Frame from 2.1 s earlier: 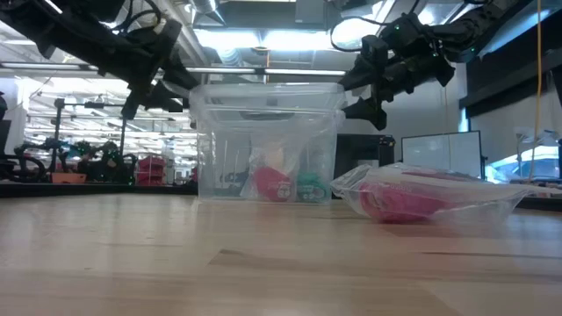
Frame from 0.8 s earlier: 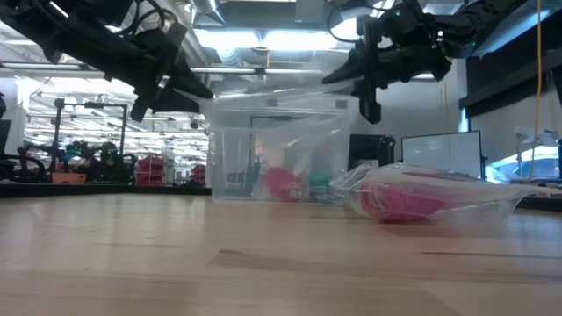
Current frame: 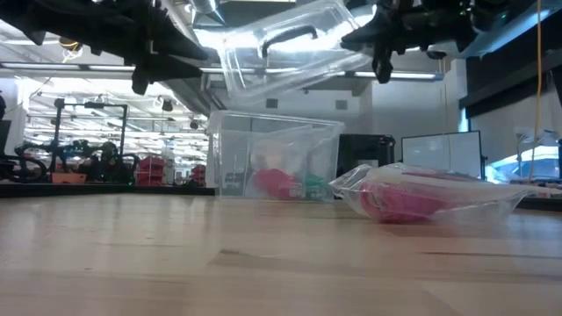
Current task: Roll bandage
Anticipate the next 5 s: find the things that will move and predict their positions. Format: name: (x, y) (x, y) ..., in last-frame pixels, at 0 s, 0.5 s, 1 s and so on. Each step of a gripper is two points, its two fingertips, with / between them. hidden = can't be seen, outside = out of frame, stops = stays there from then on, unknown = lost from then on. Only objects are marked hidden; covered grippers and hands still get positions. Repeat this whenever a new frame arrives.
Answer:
clear lid with black handle: (293, 49) (314, 33) (369, 54) (378, 88) (386, 121) (390, 136) (396, 146) (400, 165) (406, 194) (407, 200) (407, 200)
robot's right gripper: (342, 40)/(342, 43) (361, 25)/(360, 28) (404, 48)/(405, 50) (416, 93)/(417, 93) (416, 114)/(416, 114) (414, 127)/(414, 126) (427, 138)/(426, 136) (429, 149)/(428, 145) (426, 115)/(421, 119) (481, 87)/(440, 99) (531, 180)/(468, 161)

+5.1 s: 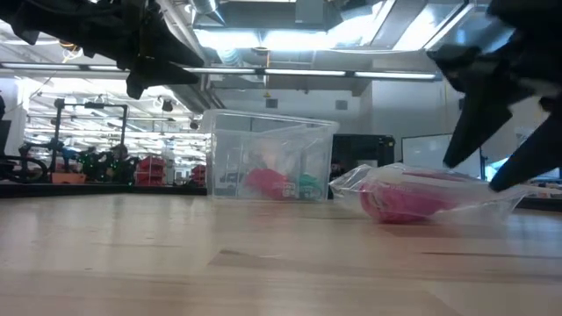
clear lid with black handle: (407, 200) (407, 200) (407, 200) (407, 200) (407, 200) (407, 200) (407, 200) (407, 200) (408, 200) (409, 200) (419, 174)
zip bag with pink bandage roll: (426, 194) (400, 188) (348, 104) (290, 63) (244, 98) (262, 161) (254, 168) stops
robot's left gripper: (198, 76)/(202, 62) (197, 78)/(201, 65) (196, 79)/(200, 66) (195, 85)/(198, 74) (194, 86)/(199, 73) (193, 89)/(198, 76) (192, 90)/(197, 76) (190, 95)/(195, 82) (189, 96)/(194, 83) (186, 92)/(189, 77) (190, 96)/(191, 79)
robot's right gripper: (487, 186)/(445, 164) (430, 182)/(421, 171) (398, 126)/(397, 125) (300, 8)/(300, 8) (256, 78)/(256, 78) (277, 126)/(277, 127) (261, 127)/(267, 131) (339, 79)/(341, 84) (396, 175)/(398, 176) (417, 205)/(408, 201) (417, 208)/(416, 208)

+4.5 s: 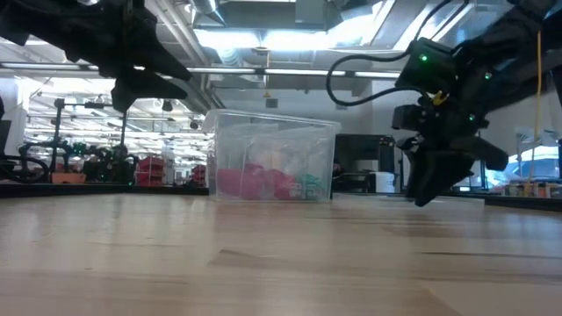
clear lid with black handle: (409, 200) (419, 174) (429, 147) (395, 97) (362, 46) (340, 13) (332, 11) (325, 15) (318, 18) (298, 18) (260, 14)
robot's left gripper: (186, 92)/(189, 77) (190, 96)/(191, 79) (234, 28)/(234, 10) (278, 21)/(284, 14) outside outside/(337, 0) outside outside outside outside outside
robot's right gripper: (417, 205)/(408, 201) (417, 208)/(416, 208) (442, 115)/(442, 115) outside outside outside outside outside outside outside outside/(389, 0)

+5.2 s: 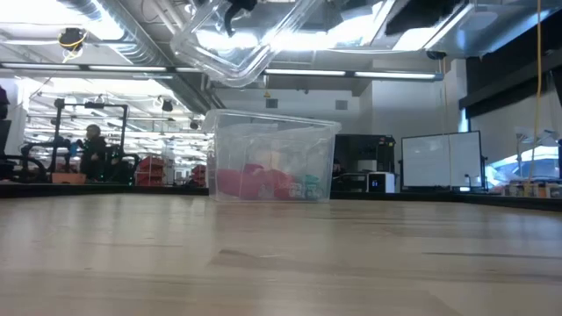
clear plastic bin: (273, 155) (273, 155) (259, 154) (251, 154) (253, 154) stops
clear lid with black handle: (248, 21) (245, 47) (231, 55) (226, 66) (240, 84) (254, 105) (257, 113) stops
zip bag with pink bandage roll: (256, 169) (256, 169) (240, 168) (231, 168) (233, 168) stops
robot's left gripper: (251, 3)/(252, 1) (245, 31)/(246, 30) (242, 63)/(242, 61) (214, 47)/(214, 44) (242, 79)/(242, 77) (260, 109)/(261, 107) (263, 120)/(264, 118) (255, 79)/(259, 75) (236, 7)/(236, 5) (179, 32)/(179, 32) (152, 54)/(152, 54)
robot's right gripper: (387, 26)/(386, 33) (378, 98)/(382, 99) (354, 143)/(358, 145) (343, 148)/(347, 151) (318, 146)/(322, 149) (317, 151)/(321, 155) (319, 157)/(323, 160) (343, 121)/(349, 126) (383, 60)/(384, 69) (403, 58)/(402, 59) (421, 77)/(421, 78)

